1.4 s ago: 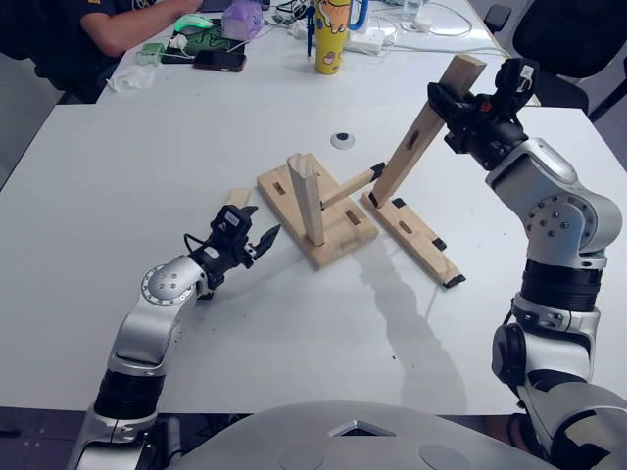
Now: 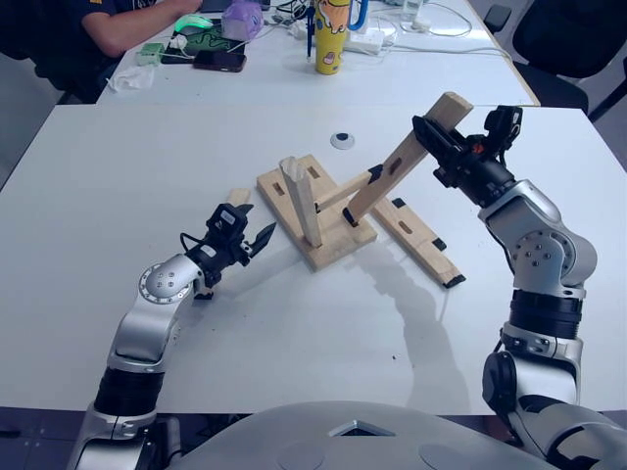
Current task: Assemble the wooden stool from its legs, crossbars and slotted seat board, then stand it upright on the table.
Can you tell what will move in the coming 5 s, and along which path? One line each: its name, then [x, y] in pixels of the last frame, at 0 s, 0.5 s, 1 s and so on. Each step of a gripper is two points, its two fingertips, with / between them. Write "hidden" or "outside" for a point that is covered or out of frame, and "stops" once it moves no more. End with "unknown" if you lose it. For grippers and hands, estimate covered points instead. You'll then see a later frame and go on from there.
slotted wooden seat board: [316, 211] [317, 211] [318, 210] [318, 209] [317, 209] [317, 208] [316, 207] [316, 207] [315, 205] [307, 199] [304, 196]
wooden stool leg: [405, 162] [405, 161] [405, 161] [403, 160] [395, 159] [388, 157] [386, 157] [385, 157] [382, 158] [364, 157] [358, 157]
wooden stool leg: [303, 203] [304, 202] [306, 202] [306, 201] [305, 200] [304, 199] [302, 199] [300, 199] [294, 197] [271, 182] [262, 177]
wooden crossbar with black ends: [347, 189] [348, 188] [349, 187] [349, 185] [348, 183] [347, 180] [346, 180] [345, 181] [340, 180] [318, 173] [310, 170]
left gripper: [254, 205]/[276, 222] [254, 204]/[277, 222] [254, 203]/[277, 221] [252, 194]/[276, 212] [241, 152]/[270, 171] [230, 110]/[264, 131] [213, 98]/[246, 115] [195, 94]/[225, 105] [195, 84]/[219, 90] [264, 54]/[275, 55] [303, 70]/[309, 69]
right gripper: [412, 117]/[434, 116] [412, 119]/[433, 117] [411, 120]/[433, 118] [408, 120]/[430, 118] [396, 118]/[418, 115] [384, 116]/[406, 112] [381, 116]/[403, 112] [380, 117]/[403, 113] [377, 117]/[400, 114] [363, 116]/[386, 116] [357, 116]/[380, 117]

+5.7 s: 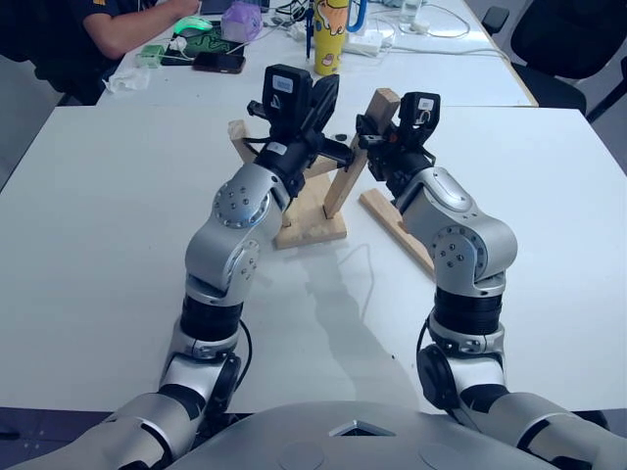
left gripper: [333, 75]/[339, 75] [334, 105]/[340, 105] [325, 117]/[331, 117] [327, 131]/[332, 131] [329, 100]/[334, 101] [326, 49]/[333, 49] [332, 130]/[337, 132] [338, 23]/[344, 23] [331, 139]/[336, 140] [313, 87]/[320, 88] [313, 132]/[318, 133]

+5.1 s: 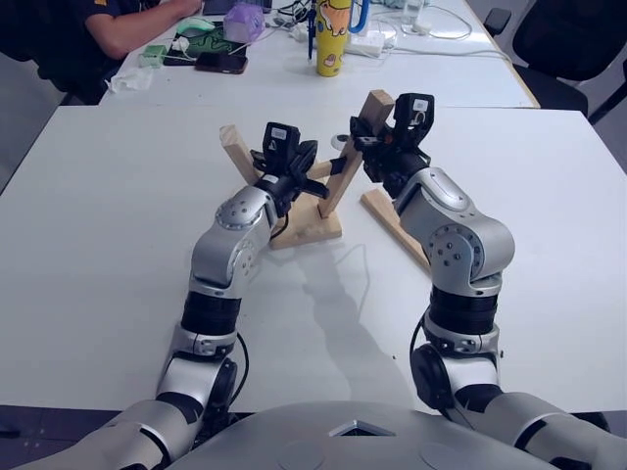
slotted wooden seat board: [299, 195] [283, 151] [277, 150] [279, 152] [278, 152] [281, 153] [287, 176] [295, 203] stops
wooden stool leg: [352, 157] [342, 139] [339, 141] [338, 142] [338, 142] [342, 139] [358, 147] [374, 157] [371, 151] [369, 154] [365, 156]
wooden stool leg: [256, 178] [239, 157] [237, 153] [238, 156] [237, 156] [243, 157] [269, 185] [296, 215] [284, 195] [281, 193] [274, 194]
wooden crossbar with black ends: [305, 174] [291, 154] [288, 153] [288, 154] [288, 154] [293, 153] [314, 171] [334, 191] [326, 180] [326, 179] [320, 181]
left gripper: [312, 141]/[317, 142] [298, 119]/[303, 120] [341, 0]/[348, 0] [318, 64]/[324, 65] [299, 64]/[305, 65] outside outside [201, 77]/[207, 76] [221, 120]/[226, 120] [215, 131]/[220, 130] [213, 172]/[218, 171]
right gripper: [351, 117]/[374, 118] [340, 118]/[362, 117] [339, 119]/[362, 118] [338, 121]/[360, 120] [338, 121]/[360, 120] [342, 117]/[365, 117] [357, 125]/[376, 121] [371, 135]/[388, 128] [367, 121]/[386, 117] [387, 104]/[404, 100] [441, 102]/[450, 98]

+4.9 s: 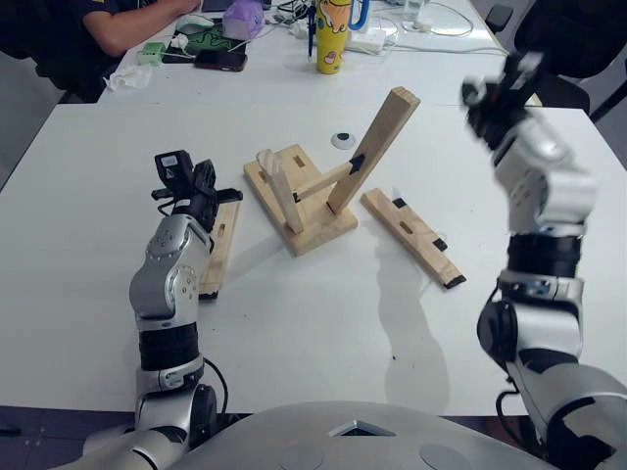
slotted wooden seat board: [300, 199] [287, 203] [299, 190] [308, 185] [308, 185] [310, 184] [309, 184] [317, 185] [319, 187] [321, 188] [328, 192]
wooden stool leg: [369, 154] [348, 166] [353, 163] [363, 157] [363, 157] [361, 160] [362, 159] [375, 159] [374, 161] [378, 161] [389, 163]
wooden stool leg: [281, 193] [246, 197] [249, 172] [262, 164] [261, 164] [258, 160] [259, 159] [275, 153] [276, 159] [279, 161] [289, 168]
wooden crossbar with black ends: [326, 179] [297, 189] [301, 175] [312, 168] [312, 168] [310, 167] [311, 167] [324, 164] [324, 167] [328, 169] [338, 174]
left gripper: [206, 162]/[211, 161] [244, 211]/[249, 212] [243, 188]/[248, 189] [246, 178]/[251, 179] [246, 172]/[251, 173] [237, 171]/[242, 171] [213, 174]/[218, 175] [253, 158]/[258, 160] [232, 165]/[237, 167] [202, 136]/[208, 137] [263, 153]/[267, 154]
right gripper: [463, 86]/[474, 82] [350, 164]/[354, 161] [349, 186]/[352, 181] [412, 140]/[418, 136] outside outside [458, 170]/[464, 167] [386, 169]/[391, 166] [411, 175]/[417, 172] [431, 108]/[437, 105] [433, 112]/[440, 108]

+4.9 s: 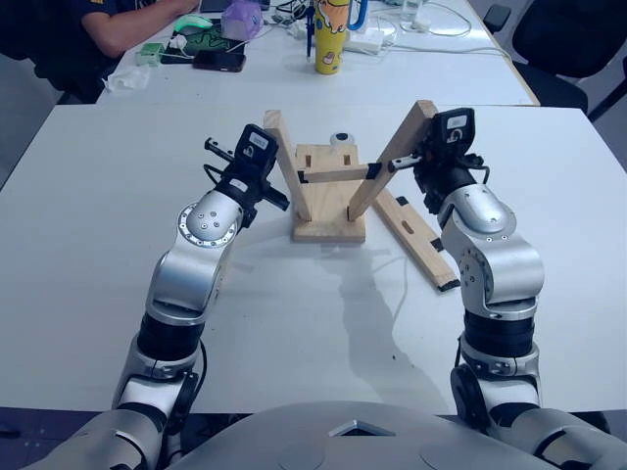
slotted wooden seat board: [328, 193] [329, 191] [330, 190] [332, 189] [334, 188] [337, 187] [339, 190] [341, 193] [344, 196] [333, 202] [332, 258]
wooden stool leg: [389, 164] [391, 162] [392, 166] [392, 167] [392, 167] [391, 167] [399, 166] [409, 166] [419, 166] [393, 184] [305, 274]
wooden stool leg: [289, 168] [291, 167] [291, 163] [291, 162] [292, 162] [292, 162] [300, 167] [310, 175] [319, 182] [289, 181] [265, 196]
wooden crossbar with black ends: [338, 174] [340, 172] [340, 173] [340, 173] [340, 172] [341, 172] [349, 174] [359, 178] [368, 182] [341, 191] [288, 234]
left gripper: [267, 149]/[272, 151] [243, 167]/[248, 169] [238, 176]/[243, 177] [246, 152]/[252, 153] [264, 106]/[269, 107] [281, 60]/[286, 61] [272, 49]/[278, 50] [258, 47]/[264, 48] [243, 45]/[249, 46] [222, 59]/[228, 59] [166, 70]/[173, 69]
right gripper: [416, 134]/[422, 130] [502, 23]/[509, 20] [432, 46]/[437, 41] [414, 45]/[419, 40] [431, 27]/[436, 24] [447, 10]/[453, 7] outside outside outside [410, 134]/[415, 130] [359, 183]/[361, 180]

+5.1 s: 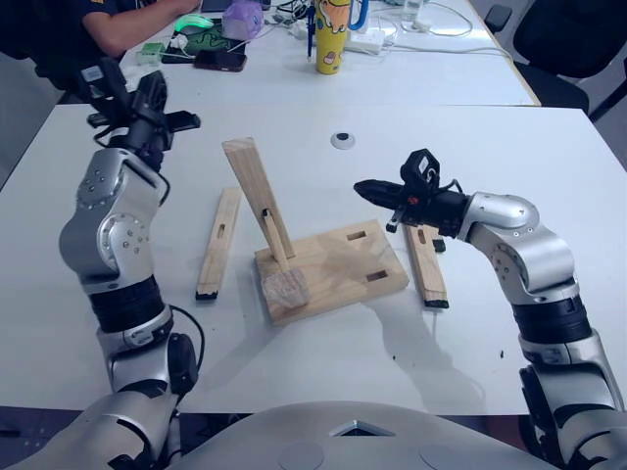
slotted wooden seat board: [332, 271] [333, 271] [333, 271] [331, 262] [327, 251] [329, 256] [320, 262] [308, 260] stops
wooden stool leg: [285, 295] [286, 294] [286, 293] [271, 250] [251, 187] [255, 185] [254, 177] [242, 172] stops
wooden stool leg: [262, 200] [263, 200] [264, 199] [288, 177] [326, 147] [336, 152] [345, 159] [336, 161] stops
wooden crossbar with black ends: [276, 245] [277, 245] [279, 243] [284, 213] [293, 173] [299, 175] [300, 176] [290, 174] stops
wooden stool leg: [219, 241] [219, 241] [219, 241] [219, 242] [228, 246] [256, 253] [262, 249] [235, 240] [212, 237] [210, 240] [209, 243]
wooden crossbar with black ends: [431, 222] [431, 222] [431, 222] [431, 222] [431, 222] [431, 222] [431, 222] [431, 222] [428, 222] [422, 223] [415, 223]
left gripper: [154, 72]/[161, 71] [236, 221]/[240, 223] [283, 313]/[283, 317] [259, 264]/[261, 267] [237, 194]/[243, 200] [252, 221]/[260, 231] [252, 231]/[262, 243] [226, 220]/[236, 233] [204, 214]/[213, 226] [206, 210]/[212, 218] [208, 207]/[212, 210]
right gripper: [354, 188]/[356, 184] [352, 192]/[354, 188] [349, 200]/[350, 196] [346, 208]/[347, 205] [353, 218]/[354, 215] [369, 245]/[370, 241] [364, 267]/[365, 264] [361, 217]/[364, 214] [395, 166]/[403, 160] [410, 192]/[426, 184] [424, 218]/[449, 208]

